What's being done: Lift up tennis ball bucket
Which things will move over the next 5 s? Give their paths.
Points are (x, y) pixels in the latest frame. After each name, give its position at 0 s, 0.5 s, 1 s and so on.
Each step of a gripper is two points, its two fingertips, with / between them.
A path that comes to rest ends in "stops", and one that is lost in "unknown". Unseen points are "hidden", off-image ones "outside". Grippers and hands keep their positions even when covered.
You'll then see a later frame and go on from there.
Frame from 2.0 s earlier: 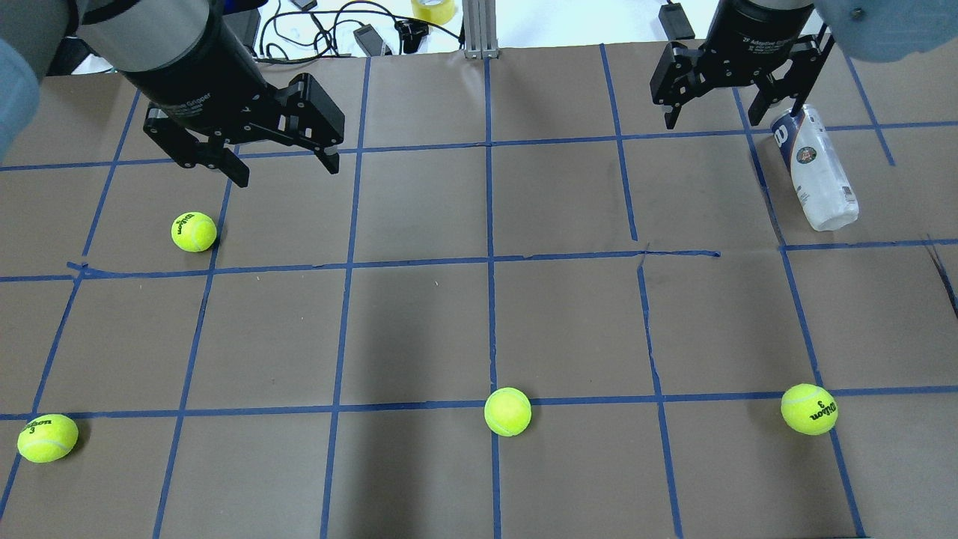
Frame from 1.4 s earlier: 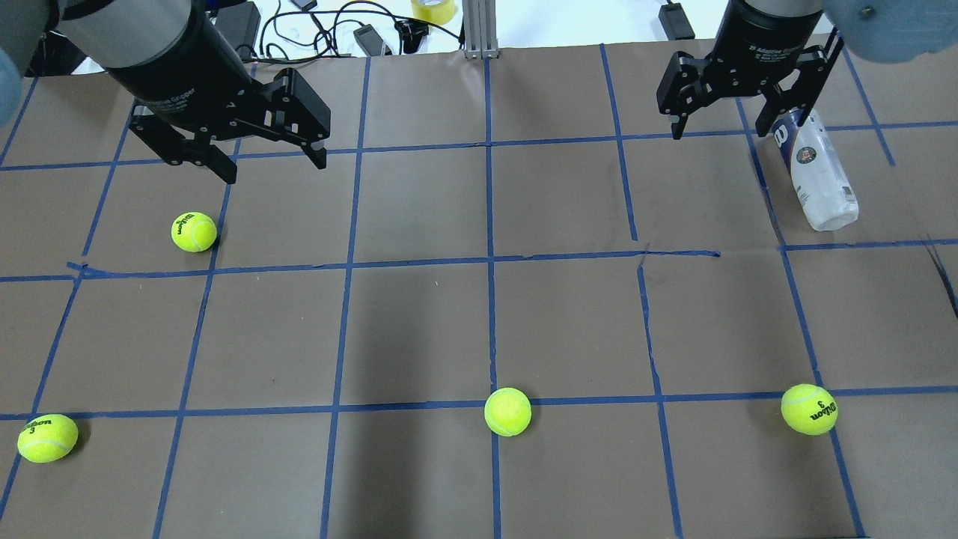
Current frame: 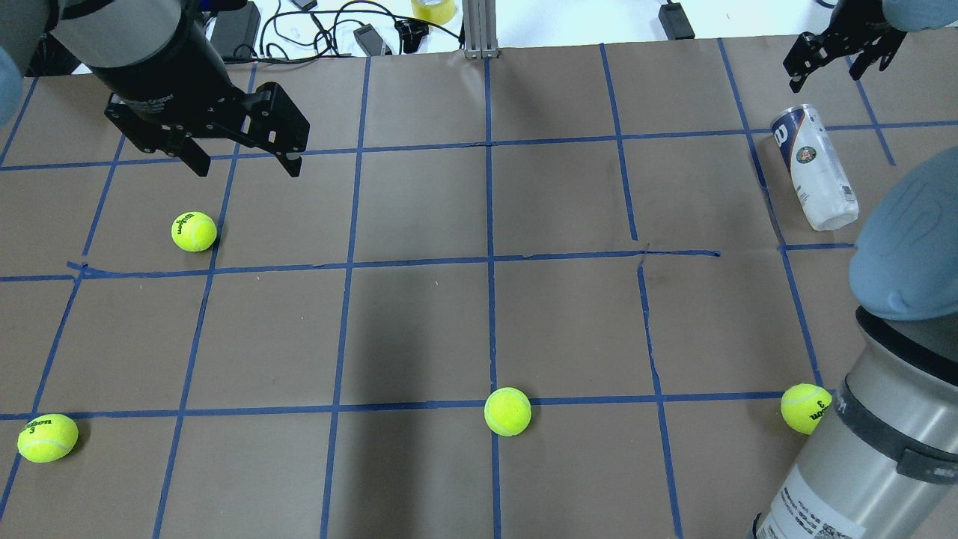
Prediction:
white tennis ball can: (814, 168) (814, 168) (814, 168) (817, 167) (822, 159) (802, 134) (731, 117) (646, 129) (573, 152) (508, 181) (474, 205)
robot's left gripper: (210, 170)/(293, 169) (207, 173)/(291, 171) (205, 172)/(289, 171) (206, 173)/(290, 171) (205, 173)/(289, 171) (205, 172)/(289, 171) (205, 172)/(289, 171) (203, 171)/(287, 169) (203, 165)/(284, 165) (206, 158)/(286, 159) (211, 150)/(290, 152)
robot's right gripper: (796, 89)/(851, 78) (785, 112)/(835, 100) (777, 126)/(826, 114) (776, 129)/(822, 116) (779, 129)/(819, 116) (767, 89)/(807, 69) (661, 86)/(693, 57) (576, 115)/(597, 79) (503, 147)/(512, 107) (441, 193)/(447, 153) (406, 215)/(412, 173)

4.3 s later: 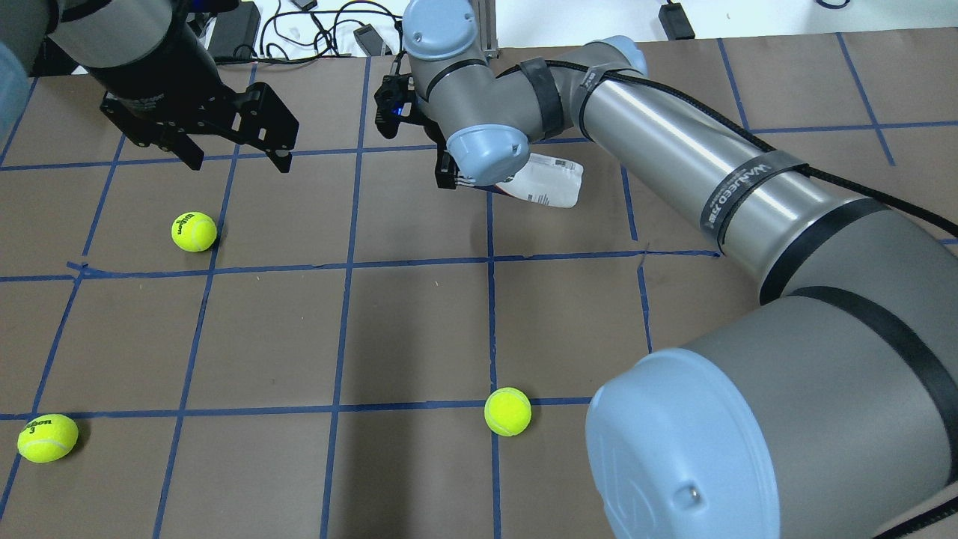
white tennis ball can: (518, 174) (484, 198) (460, 217) (458, 224) (455, 232) stops
robot's left gripper: (204, 164)/(284, 165) (208, 149)/(288, 151) (213, 153)/(292, 156) (215, 154)/(293, 159) (225, 170)/(300, 175) (224, 177)/(298, 180) (259, 188)/(323, 191) (330, 200)/(382, 196) (359, 210)/(398, 195) (377, 216)/(408, 194) (398, 228)/(420, 208)
robot's right gripper: (453, 181)/(459, 141) (418, 209)/(425, 168) (389, 227)/(394, 184) (384, 237)/(388, 194) (396, 234)/(403, 187) (420, 196)/(433, 147) (511, 123)/(535, 77) (598, 76)/(633, 21) (658, 67)/(712, 20) (670, 69)/(737, 32) (669, 93)/(743, 69)

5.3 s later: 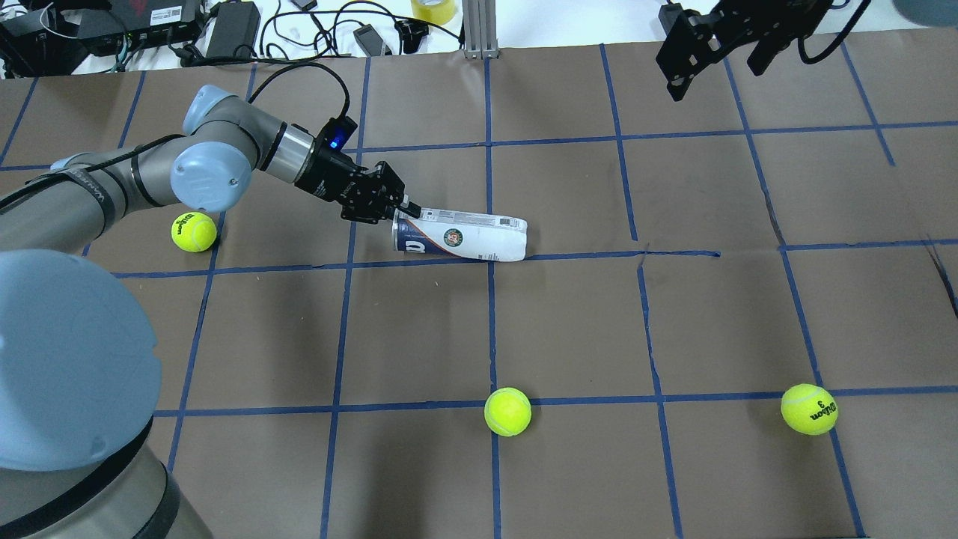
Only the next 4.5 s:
white tennis ball can: (460, 235) (460, 223) (450, 197) (428, 180) (407, 164) (399, 157) stops
robot's left gripper: (410, 221)/(421, 211) (426, 196)/(429, 193) (433, 159)/(436, 157) (397, 128)/(401, 129) (401, 129)/(404, 130) (407, 136)/(411, 137) (408, 138)/(421, 141) (379, 105)/(436, 116) (329, 120)/(403, 131) (298, 175)/(379, 182)
robot's right gripper: (677, 93)/(751, 71) (710, 87)/(785, 69) (714, 81)/(788, 63) (714, 82)/(789, 64) (712, 83)/(786, 65) (711, 83)/(785, 66) (712, 82)/(786, 65) (720, 68)/(801, 58) (725, 66)/(812, 63) (725, 68)/(812, 66)

